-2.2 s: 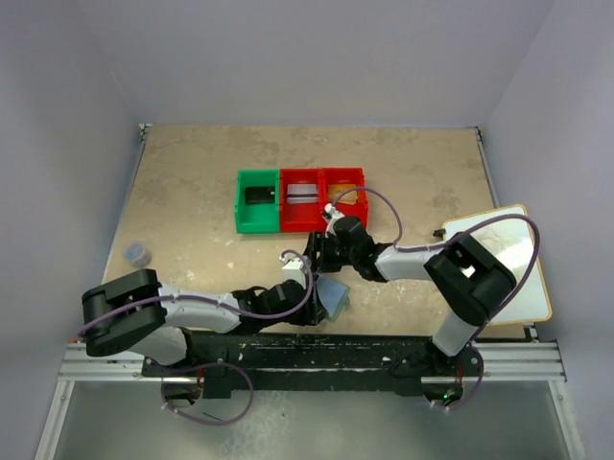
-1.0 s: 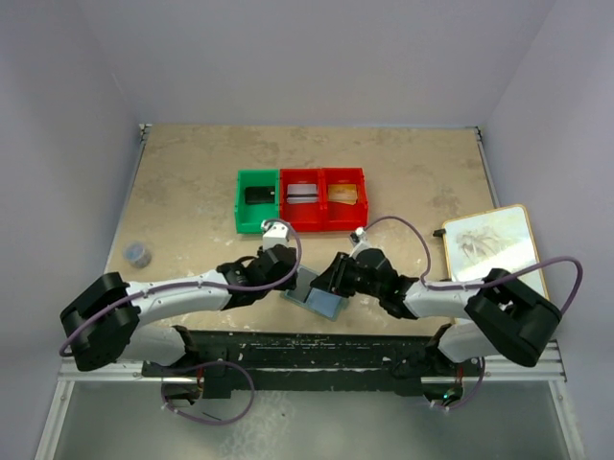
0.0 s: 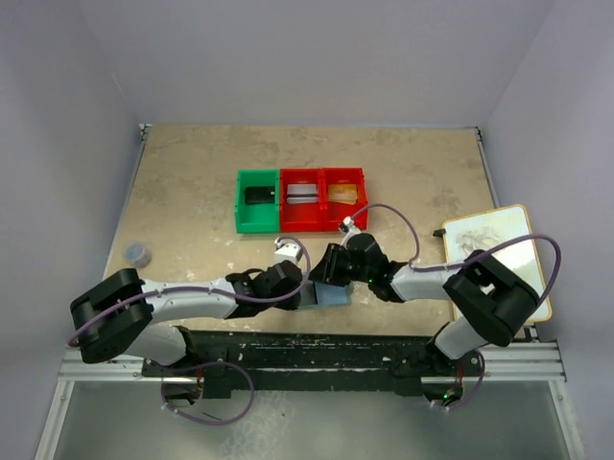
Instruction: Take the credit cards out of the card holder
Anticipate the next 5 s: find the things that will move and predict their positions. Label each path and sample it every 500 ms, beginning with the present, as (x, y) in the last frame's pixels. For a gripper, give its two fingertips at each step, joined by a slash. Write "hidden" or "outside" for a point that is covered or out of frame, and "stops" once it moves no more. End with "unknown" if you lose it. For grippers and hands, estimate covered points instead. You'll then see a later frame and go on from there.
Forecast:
robot's right gripper: (308, 276)/(313, 277) (313, 284)/(319, 284) (312, 283)/(317, 283) (313, 283)/(317, 284) (313, 284)/(317, 285) (313, 284)/(317, 285) (314, 285)/(318, 286) (315, 285)/(319, 286) (315, 286)/(318, 286) (317, 287)/(318, 287) (320, 289)/(320, 289)

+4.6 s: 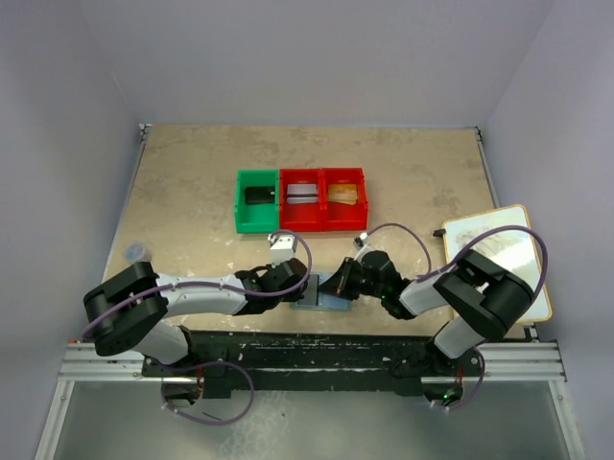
light blue card holder: (321, 291) (321, 291) (320, 291) (319, 291) (319, 291) (318, 290) (312, 280) (313, 283) (317, 289) stops

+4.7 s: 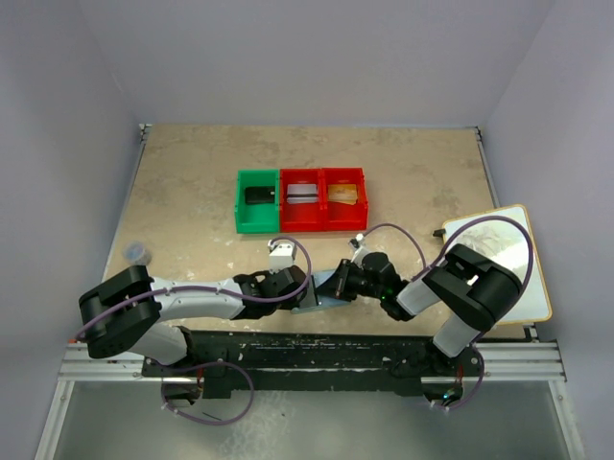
robot's left gripper: (293, 295)/(294, 295) (293, 295)/(294, 295) (293, 295)/(295, 295) (293, 295)/(295, 295) (293, 295)/(295, 295) (293, 294)/(295, 294) (306, 292)/(309, 292) stops
robot's right gripper: (314, 291)/(314, 291) (318, 294)/(318, 294) (318, 295)/(320, 295) (316, 292)/(316, 292) (320, 289)/(320, 289) (328, 286)/(328, 286) (326, 287)/(326, 287) (325, 287)/(329, 288) (323, 286)/(328, 288) (319, 289)/(322, 291) (320, 292)/(320, 292)

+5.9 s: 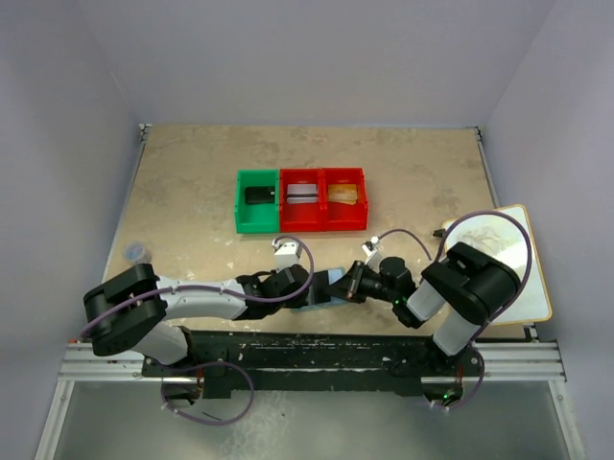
black credit card: (320, 287) (320, 283) (324, 273) (342, 254) (338, 224) (319, 202) (313, 194) (315, 194) (321, 195) (284, 195) hidden
robot's left gripper: (304, 294)/(305, 294) (304, 294)/(305, 294) (300, 293)/(304, 293) (273, 279)/(294, 280) (234, 249)/(259, 245) (194, 239)/(221, 231) (192, 241)/(220, 234) (192, 240)/(222, 234) (192, 241)/(222, 234) (172, 238)/(202, 227) (169, 239)/(200, 227)
robot's right gripper: (324, 289)/(324, 289) (318, 283)/(320, 284) (324, 274)/(324, 274) (342, 255)/(342, 255) (341, 223)/(341, 223) (322, 203)/(322, 203) (311, 198)/(311, 198) (323, 198)/(323, 198) (330, 199)/(330, 199) (287, 185)/(287, 185) (267, 194)/(267, 194)

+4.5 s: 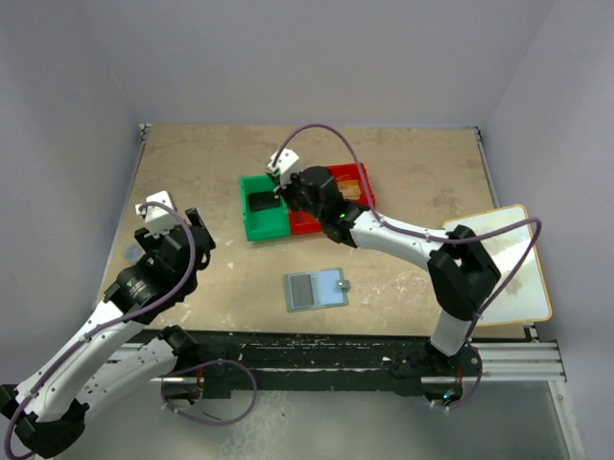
black credit card: (281, 195) hidden hidden hidden hidden hidden hidden hidden (264, 200) stops
robot's right gripper: (281, 185)/(281, 185) (266, 193)/(266, 193) (262, 193)/(262, 193) (262, 191)/(262, 191) (263, 194)/(263, 194) (265, 196)/(265, 192) (263, 202)/(265, 191) (262, 189)/(268, 176) (286, 215)/(303, 208) (283, 273)/(307, 269) (289, 286)/(311, 284)

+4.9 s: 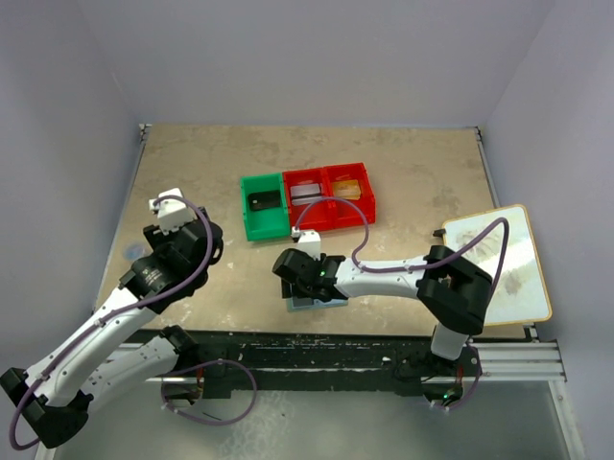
robot's left gripper: (172, 239)/(202, 228) (173, 239)/(203, 228) (173, 239)/(203, 228) (199, 251)/(227, 241) (235, 269)/(257, 260) (224, 265)/(246, 255) (238, 268)/(259, 259) (227, 266)/(247, 257) (224, 268)/(244, 258) (239, 269)/(259, 261) (267, 283)/(279, 278)
robot's right gripper: (289, 286)/(311, 284) (291, 286)/(312, 284) (286, 286)/(304, 285) (284, 284)/(302, 284) (279, 281)/(301, 281) (282, 281)/(300, 279) (282, 280)/(300, 280) (278, 277)/(300, 275) (280, 279)/(299, 276) stops

